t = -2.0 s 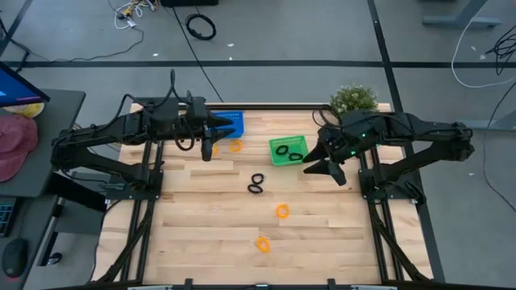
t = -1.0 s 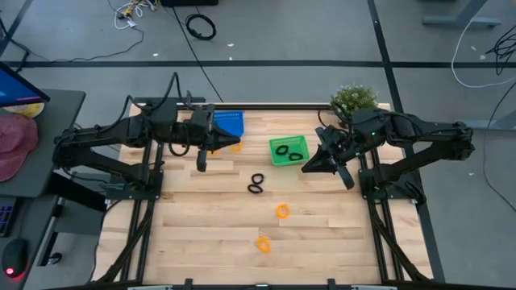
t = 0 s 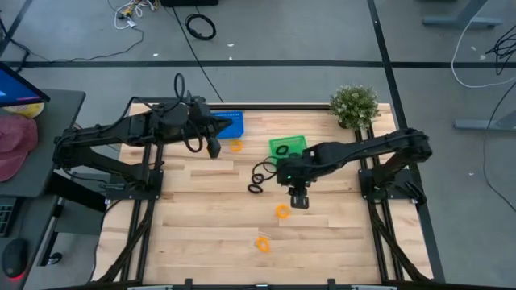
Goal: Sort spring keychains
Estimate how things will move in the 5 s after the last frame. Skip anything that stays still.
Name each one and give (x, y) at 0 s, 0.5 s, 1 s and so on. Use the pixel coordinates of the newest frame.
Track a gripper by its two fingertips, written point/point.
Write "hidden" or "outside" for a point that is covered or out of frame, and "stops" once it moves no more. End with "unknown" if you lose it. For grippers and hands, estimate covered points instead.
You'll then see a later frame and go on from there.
orange spring keychain: (282, 211) (282, 211) (282, 211) (282, 211) (284, 209) (287, 193) (291, 133) (276, 122) (254, 121) (250, 119) (248, 118)
robot's left gripper: (233, 122)/(233, 123) (231, 124)/(231, 124) (231, 125)/(231, 125) (231, 126)/(231, 126) (231, 126)/(231, 126) (231, 125)/(231, 126) (238, 125)/(238, 126) (240, 123)/(240, 124) (244, 119)/(244, 127) (249, 110)/(252, 123) (251, 115)/(251, 117)
robot's right gripper: (289, 193)/(289, 186) (286, 200)/(286, 193) (283, 210)/(284, 203) (282, 209)/(283, 203) (284, 206)/(284, 205) (286, 187)/(286, 187) (298, 129)/(298, 128) (282, 118)/(282, 118) (259, 115)/(259, 115) stops

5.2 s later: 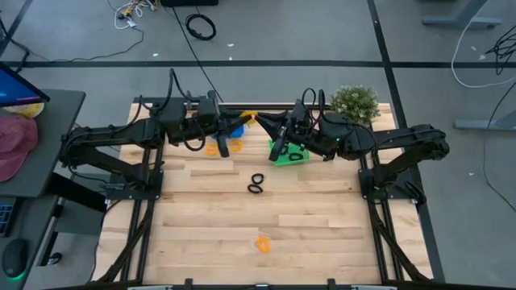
orange spring keychain: (248, 118) (211, 86) (189, 72) hidden hidden hidden hidden hidden (223, 126) stops
robot's left gripper: (250, 114)/(251, 116) (208, 82)/(210, 83) (189, 67)/(190, 68) (206, 53)/(207, 54) (219, 87)/(220, 87) (221, 114)/(222, 115) (216, 121)/(218, 122) (217, 120)/(219, 121) (216, 120)/(221, 122) (220, 113)/(225, 116) (218, 120)/(218, 120)
robot's right gripper: (256, 117)/(257, 114) (280, 116)/(286, 109) (282, 114)/(287, 108) (282, 115)/(286, 110) (280, 123)/(284, 118) (280, 123)/(284, 118) (275, 127)/(279, 121) stops

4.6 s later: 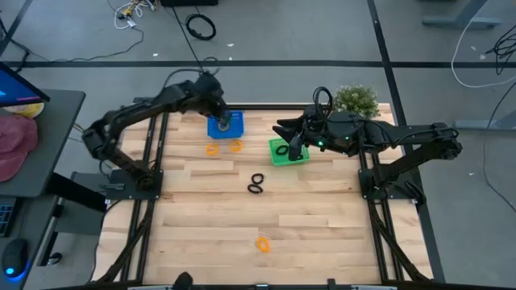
robot's left gripper: (221, 111)/(225, 114) (218, 123)/(218, 123) (204, 131)/(204, 132) (199, 128)/(206, 131) (205, 129)/(214, 133) (200, 146)/(208, 150) (203, 149)/(211, 152) (204, 151)/(212, 154) (205, 152)/(209, 153) (209, 153)/(210, 153) (211, 124)/(211, 125)

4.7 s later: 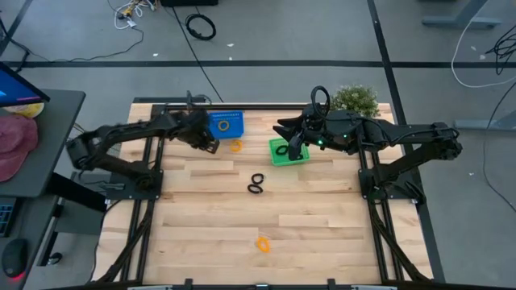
orange spring keychain: hidden hidden hidden (223, 108) (218, 90) (213, 72) (211, 63) (217, 91) hidden hidden (218, 129)
robot's left gripper: (209, 147)/(210, 147) (206, 106)/(206, 106) (207, 109)/(207, 110) (224, 100)/(224, 100) (218, 68)/(219, 68) (212, 56)/(212, 56) (205, 67)/(205, 67) (206, 98)/(206, 98) (219, 117)/(219, 117) (218, 126)/(219, 126) (217, 124)/(219, 126)

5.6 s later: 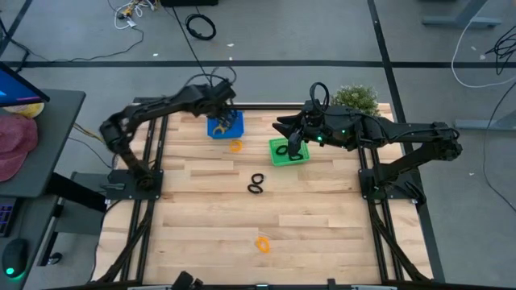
robot's left gripper: (215, 111)/(223, 116) (214, 87)/(221, 93) (227, 98)/(227, 99) (228, 98)/(228, 99) (227, 96)/(227, 96) (227, 98)/(227, 98) (226, 98)/(226, 98) (226, 100)/(226, 100) (224, 107)/(224, 107) stops
robot's right gripper: (273, 125)/(277, 119) (273, 125)/(277, 119) (274, 128)/(277, 122) (272, 139)/(273, 132) (269, 169)/(268, 163) (258, 191)/(258, 191) (260, 188)/(259, 187) (268, 214)/(263, 204) (262, 241)/(258, 228) stops

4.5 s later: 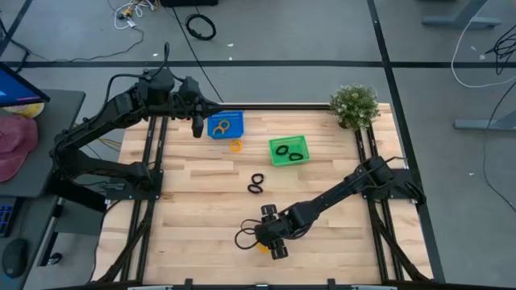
orange spring keychain: (263, 244) (264, 245) (265, 246) hidden hidden (272, 213) (271, 186) (292, 172) (306, 151) (271, 130) (232, 116)
robot's left gripper: (224, 108)/(224, 108) (224, 108)/(224, 108) (224, 108)/(224, 108) (224, 108)/(224, 108) (224, 108)/(224, 108) (224, 108)/(224, 108) (224, 106)/(224, 106) (227, 112)/(227, 112) (228, 111)/(228, 111) (226, 119)/(226, 119) (217, 114)/(217, 115)
robot's right gripper: (265, 243)/(262, 231) (264, 241)/(261, 229) (264, 242)/(262, 232) (263, 236)/(262, 235) (266, 227)/(266, 226) (269, 206)/(269, 205) (270, 178)/(270, 178) (287, 167)/(287, 166) (306, 143)/(306, 142) (273, 121)/(273, 121) (234, 108)/(234, 108)

